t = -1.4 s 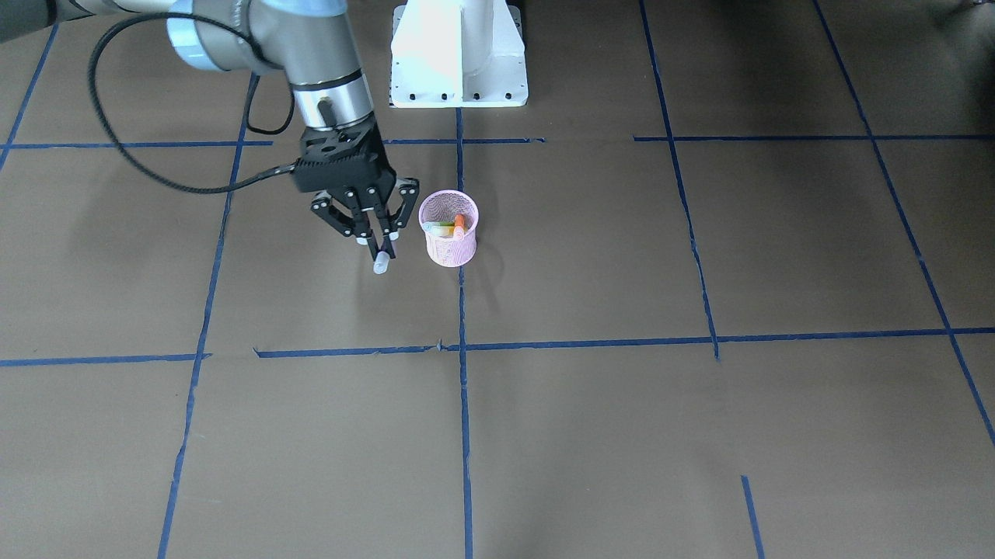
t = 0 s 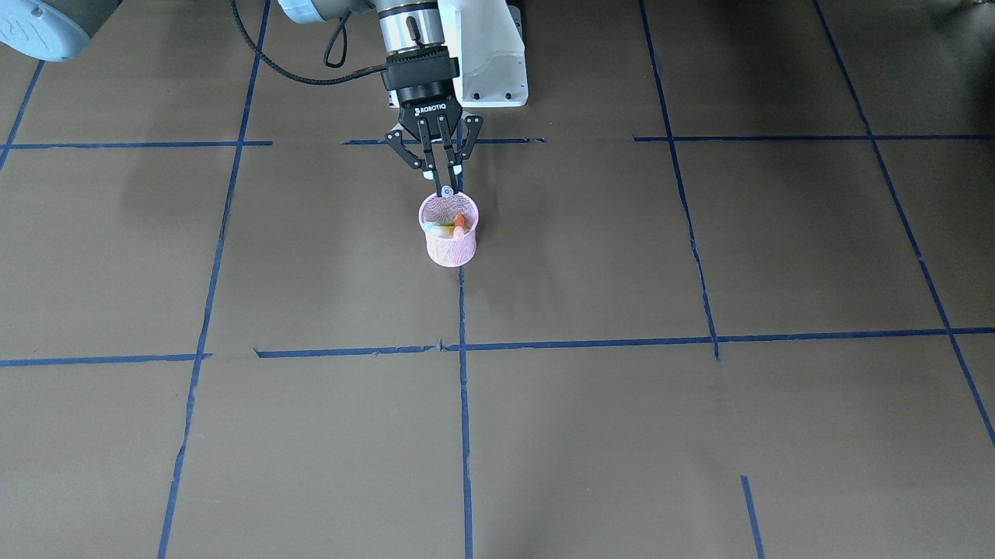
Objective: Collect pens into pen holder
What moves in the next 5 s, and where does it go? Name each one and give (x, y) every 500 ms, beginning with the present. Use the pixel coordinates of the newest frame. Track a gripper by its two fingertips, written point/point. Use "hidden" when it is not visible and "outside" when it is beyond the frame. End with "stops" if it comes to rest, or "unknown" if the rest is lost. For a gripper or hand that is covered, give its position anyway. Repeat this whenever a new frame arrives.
purple pen with clear cap: (443, 180) (446, 196) (450, 211) (453, 223) stops
robot's right gripper: (455, 195)/(443, 197) (455, 211)/(444, 213) (460, 217)/(450, 219) (477, 212)/(428, 224) (439, 228)/(377, 240) (320, 252)/(251, 263) (89, 279)/(7, 295) outside outside stops

